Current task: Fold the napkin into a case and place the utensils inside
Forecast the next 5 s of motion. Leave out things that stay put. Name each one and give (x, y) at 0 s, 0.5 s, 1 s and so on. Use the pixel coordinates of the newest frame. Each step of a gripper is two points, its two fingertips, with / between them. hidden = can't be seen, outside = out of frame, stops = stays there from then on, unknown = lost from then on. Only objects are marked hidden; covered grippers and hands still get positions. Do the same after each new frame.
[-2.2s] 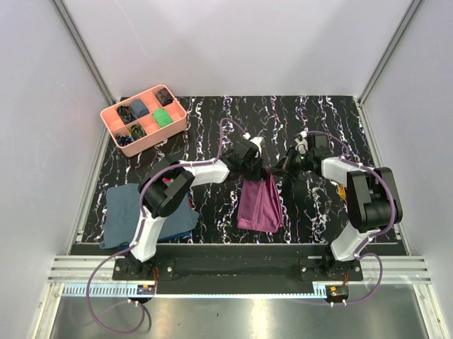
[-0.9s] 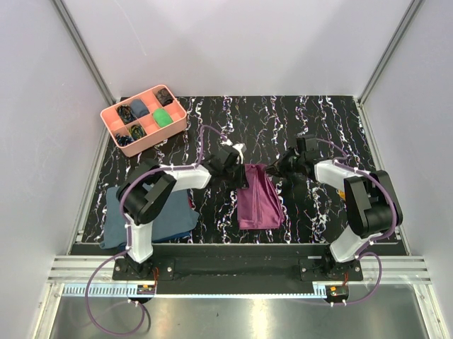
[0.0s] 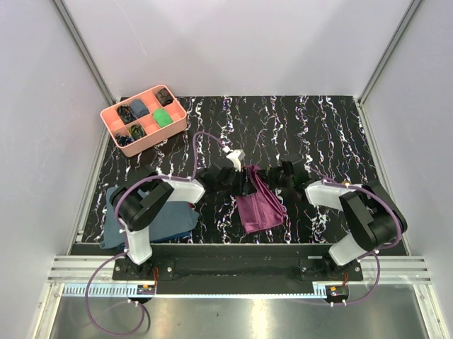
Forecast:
purple satin napkin: (260, 203) (258, 203) (259, 201) (260, 199) (260, 198) (260, 198) (260, 199) (256, 201) (252, 201) (249, 199) (249, 199)
robot's left gripper: (248, 189)/(256, 190) (245, 188)/(254, 189) (242, 188)/(249, 189) (245, 187)/(252, 187) (244, 192)/(249, 192) (244, 192)/(249, 192) (247, 192)/(250, 192) (248, 191)/(251, 191) (248, 191)/(251, 192) (244, 190)/(247, 190) (244, 194)/(244, 194)
robot's right gripper: (256, 171)/(256, 171) (256, 171)/(256, 171) (256, 178)/(258, 183) (264, 174)/(282, 182) (266, 187)/(279, 190) (268, 189)/(275, 190) (270, 190)/(270, 190) (255, 191)/(255, 191) stops

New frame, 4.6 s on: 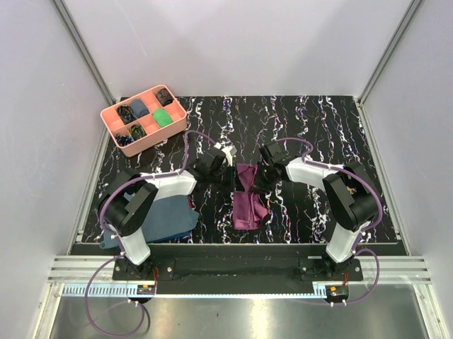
robot's left gripper: (242, 190)/(244, 190) (247, 195)/(247, 195) (248, 195)/(248, 195) (239, 193)/(252, 194) (240, 198)/(252, 199) (245, 197)/(248, 197) (245, 197)/(247, 197) (234, 198)/(245, 199) (231, 195)/(246, 196) (229, 199)/(245, 200) (231, 198)/(241, 198)
robot's right gripper: (250, 192)/(250, 192) (252, 192)/(252, 192) (251, 192)/(251, 192) (248, 190)/(249, 191) (246, 190)/(248, 190) (244, 184)/(252, 188) (241, 185)/(250, 188) (238, 184)/(247, 188) (233, 184)/(242, 188) (236, 180)/(245, 185) (249, 171)/(264, 180)

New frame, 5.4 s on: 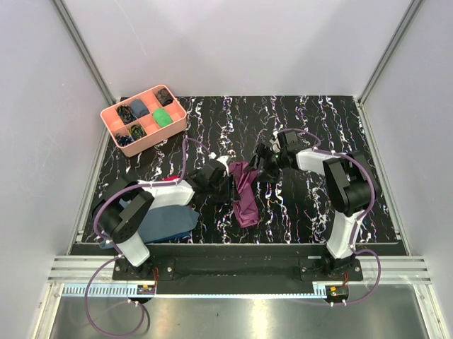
purple satin napkin: (244, 195) (244, 195) (244, 197) (242, 196) (240, 196) (238, 195) (238, 195) (236, 195) (235, 194) (237, 194) (239, 195)
robot's left gripper: (232, 198)/(240, 199) (233, 199)/(239, 199) (233, 199)/(239, 200) (220, 194)/(232, 193) (213, 171)/(229, 167) (221, 167)/(240, 165) (217, 167)/(234, 168) (215, 171)/(219, 171) (221, 167)/(223, 167) (225, 166)/(225, 166) (227, 166)/(230, 166)
robot's right gripper: (244, 171)/(257, 180) (243, 169)/(252, 175) (235, 166)/(238, 168) (223, 168)/(229, 172) (224, 168)/(235, 173) (242, 185)/(248, 187) (240, 195)/(242, 196) (245, 213)/(247, 214) (243, 198)/(259, 203) (243, 208)/(246, 210) (243, 213)/(251, 216)

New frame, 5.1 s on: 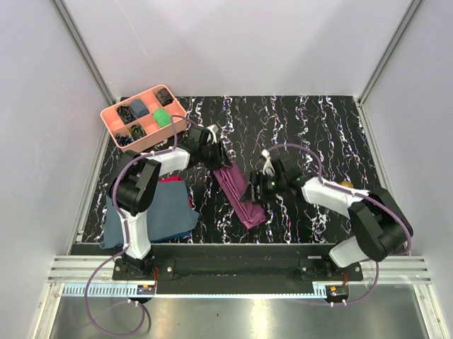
robot's left gripper: (226, 167)/(232, 165) (210, 161)/(222, 157) (211, 167)/(216, 164) (214, 170)/(217, 168) (215, 171)/(217, 169) (217, 173)/(220, 171) (220, 176)/(223, 175) (219, 172)/(225, 171) (229, 173)/(233, 173) (226, 176)/(232, 176) (226, 176)/(230, 177)
robot's right gripper: (240, 200)/(252, 202) (231, 170)/(239, 170) (224, 164)/(232, 165) (223, 167)/(233, 167) (223, 174)/(231, 172) (227, 173)/(228, 172) (231, 171)/(231, 171) (238, 173)/(238, 173) stops

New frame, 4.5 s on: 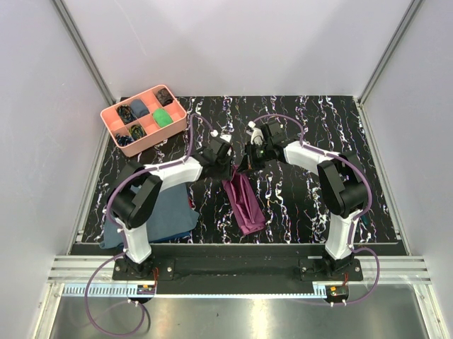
robot's right gripper: (238, 172)/(238, 172) (237, 171)/(237, 171) (236, 173)/(236, 173) (232, 177)/(232, 177) (228, 181)/(228, 181) (233, 185)/(235, 186) (233, 182)/(237, 182) (232, 176)/(234, 176) (228, 183)/(228, 183) (224, 181)/(226, 182) (230, 178)/(235, 180)

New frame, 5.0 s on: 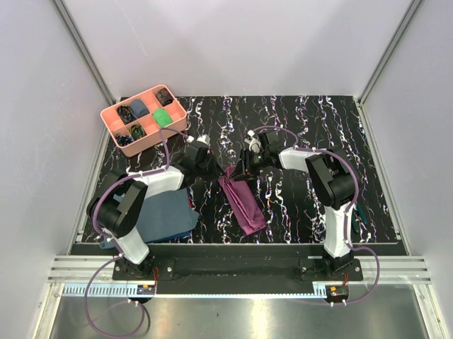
robot's right gripper: (230, 178)/(235, 180) (227, 171)/(232, 172) (226, 174)/(232, 175) (227, 175)/(227, 175) (225, 181)/(225, 181) (220, 180)/(220, 180) (224, 178)/(228, 179) (231, 178)/(237, 180) (235, 177)/(235, 177) (228, 179)/(228, 179) (226, 179)/(226, 179)

